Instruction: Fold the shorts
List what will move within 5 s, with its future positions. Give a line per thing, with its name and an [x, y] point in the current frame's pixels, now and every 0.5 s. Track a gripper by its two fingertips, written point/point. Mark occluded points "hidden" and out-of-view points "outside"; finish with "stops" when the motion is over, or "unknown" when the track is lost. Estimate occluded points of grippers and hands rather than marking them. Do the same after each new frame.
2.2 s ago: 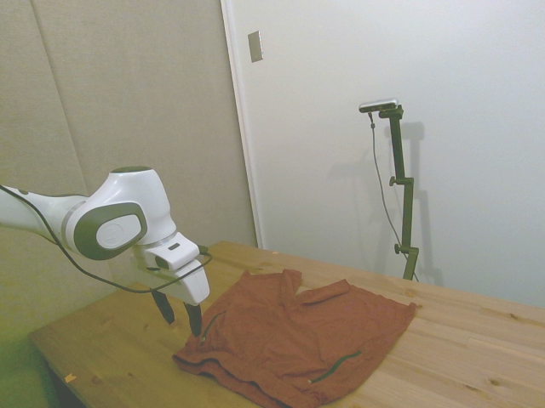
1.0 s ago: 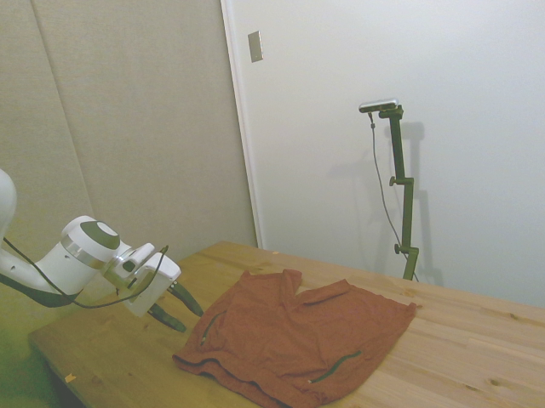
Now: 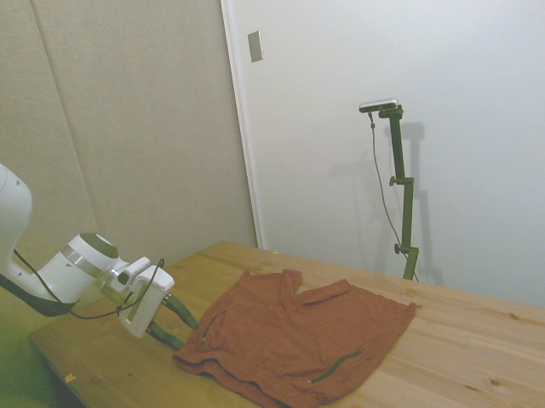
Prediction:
rust-orange shorts: [295, 337] [295, 337] [295, 337] [294, 337] [293, 337] [295, 337] [303, 339] [312, 338] [318, 338] stops
gripper: [195, 327]/[182, 346] [197, 330]/[184, 352] [195, 335]/[184, 355] [193, 342]/[186, 354] [187, 349]/[186, 351] [186, 339]/[186, 339] [220, 319]/[220, 319] [254, 310]/[254, 310] [265, 302]/[265, 302] [303, 385]/[303, 385] [321, 401]/[317, 394]

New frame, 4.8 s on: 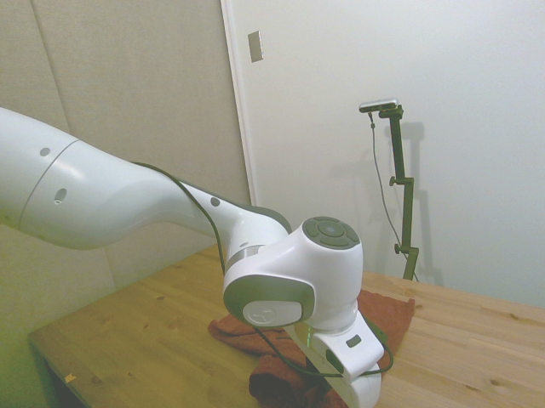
gripper: [318, 395]/[318, 395] [327, 398]/[313, 383] [271, 343]/[251, 341] [245, 307]/[226, 325] [219, 313]/[201, 333] [223, 316]/[204, 336] [241, 311]/[223, 329] [249, 308]/[231, 326] [245, 313]/[232, 325] [242, 319]/[236, 325] [240, 322]/[240, 322]

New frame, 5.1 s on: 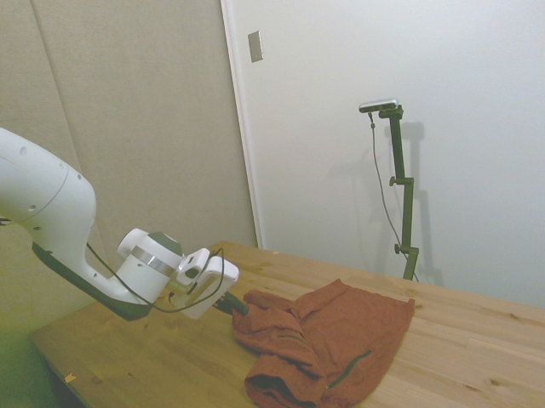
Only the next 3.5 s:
rust-orange shorts: [322, 342] [327, 341] [333, 342] [335, 343] stops
gripper: [245, 319]/[245, 319] [278, 285]/[278, 285] [331, 284]/[331, 284] [381, 276]/[381, 276] [400, 273]/[400, 273] [416, 260]/[405, 260] [338, 278]/[318, 270] [232, 305]/[213, 292]

